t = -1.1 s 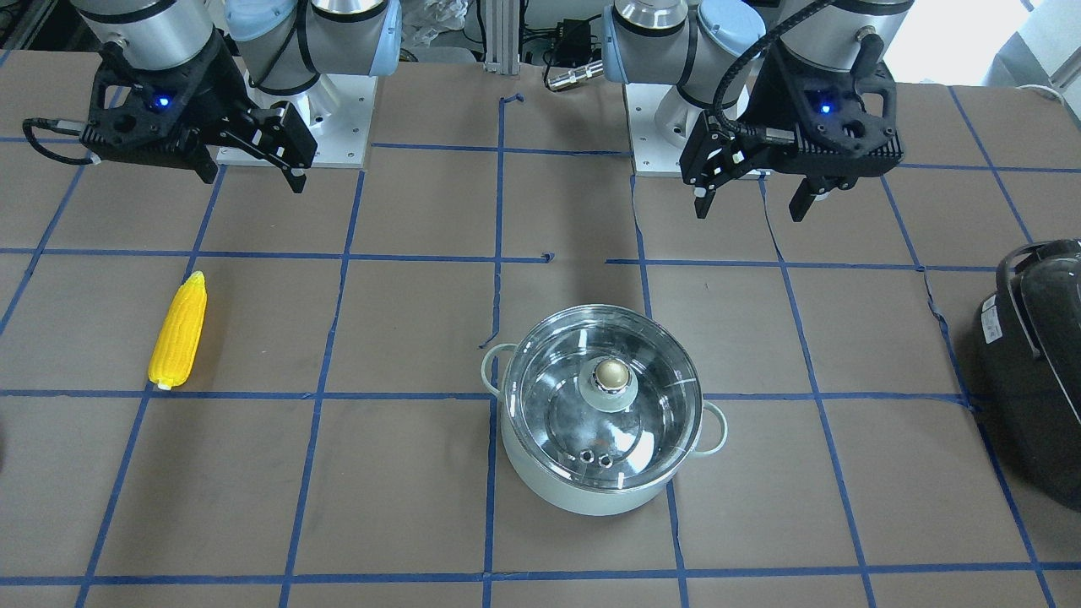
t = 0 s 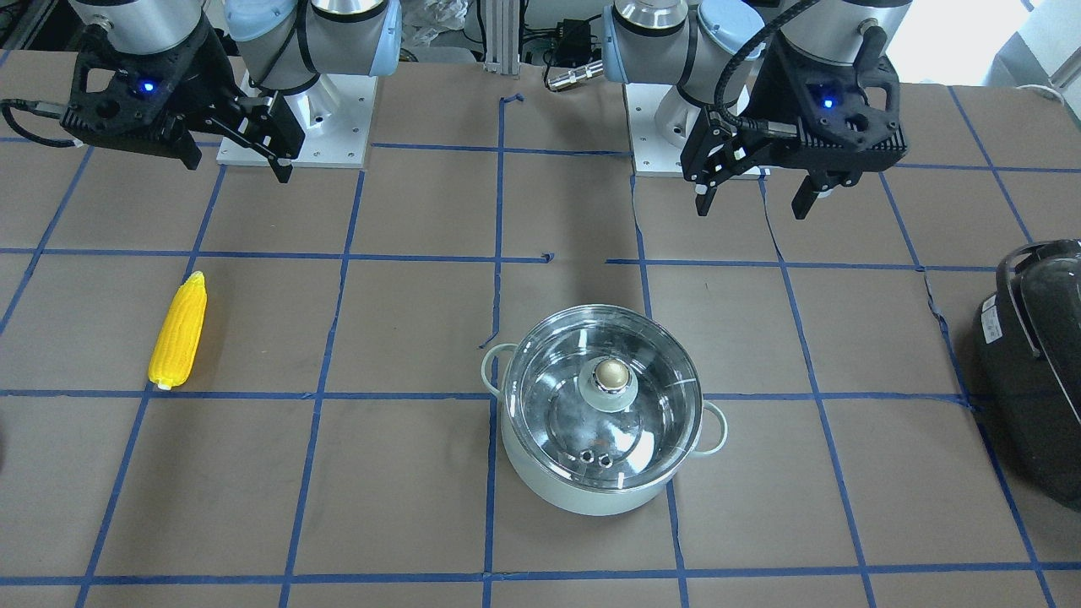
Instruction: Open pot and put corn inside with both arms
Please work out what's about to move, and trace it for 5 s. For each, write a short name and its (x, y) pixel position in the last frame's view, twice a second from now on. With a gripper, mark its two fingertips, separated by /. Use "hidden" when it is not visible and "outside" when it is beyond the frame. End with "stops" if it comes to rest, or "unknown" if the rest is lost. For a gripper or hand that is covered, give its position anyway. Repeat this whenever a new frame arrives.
glass pot lid: (603, 393) (603, 393) (603, 393) (603, 393) (603, 393) (603, 393) (604, 392) (607, 390) (617, 388) (743, 371) (850, 394)
robot's left gripper: (791, 214)/(703, 212) (790, 217)/(702, 214) (791, 218)/(703, 215) (775, 238)/(688, 235) (682, 318)/(600, 318) (652, 366)/(576, 367) (645, 379)/(573, 378) (631, 385)/(579, 385) (637, 375)/(597, 374) (766, 354)/(724, 355) (921, 379)/(884, 380)
robot's right gripper: (284, 177)/(200, 165) (283, 178)/(200, 166) (283, 180)/(199, 168) (281, 181)/(198, 169) (275, 196)/(192, 183) (195, 264)/(115, 255) (177, 312)/(107, 306) (218, 323)/(156, 318) (208, 326)/(146, 324) (203, 328)/(145, 327) (198, 333)/(159, 332)

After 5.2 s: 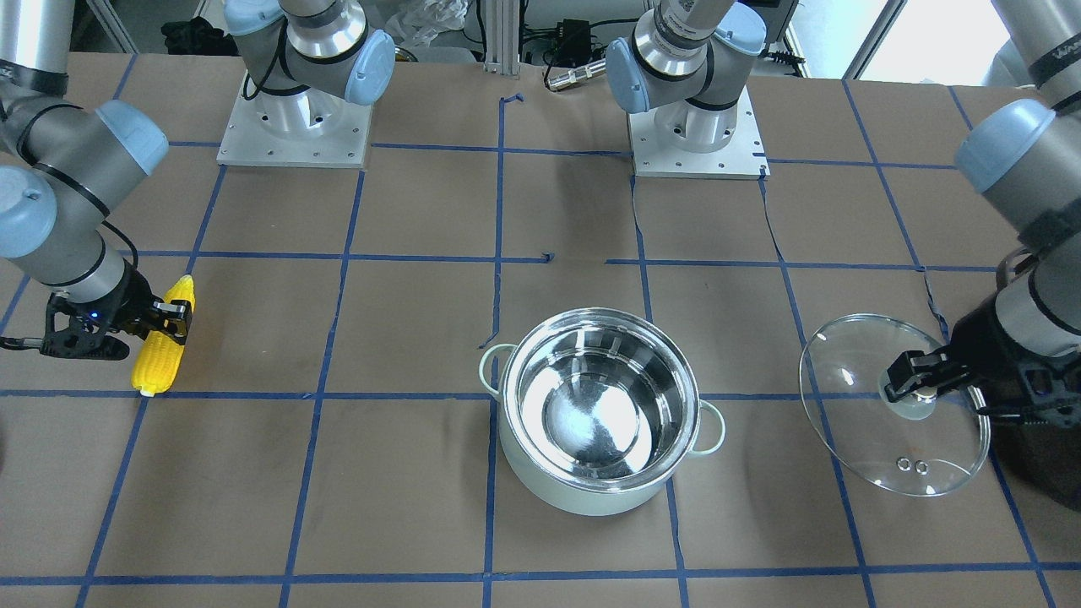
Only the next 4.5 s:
yellow corn cob: (164, 336) (144, 348) (320, 384) (518, 422) (590, 410) (599, 410) stops
glass pot lid: (894, 404) (863, 424) (847, 424) (833, 422) stops
robot's left gripper: (925, 393)/(890, 395) (882, 419)/(852, 421) (864, 419)/(834, 421) (858, 416)/(828, 418) (874, 414)/(821, 418) (897, 412)/(836, 418) (917, 367)/(848, 372) (882, 298)/(801, 305) (769, 265)/(681, 264) (750, 248)/(661, 246)
robot's right gripper: (183, 338)/(156, 337) (172, 355)/(141, 353) (339, 368)/(311, 363) (525, 406)/(498, 403) (597, 403)/(573, 403) (616, 384)/(579, 388) (625, 372)/(552, 379) (498, 367)/(414, 361) (333, 293)/(249, 283) (273, 221)/(188, 210)

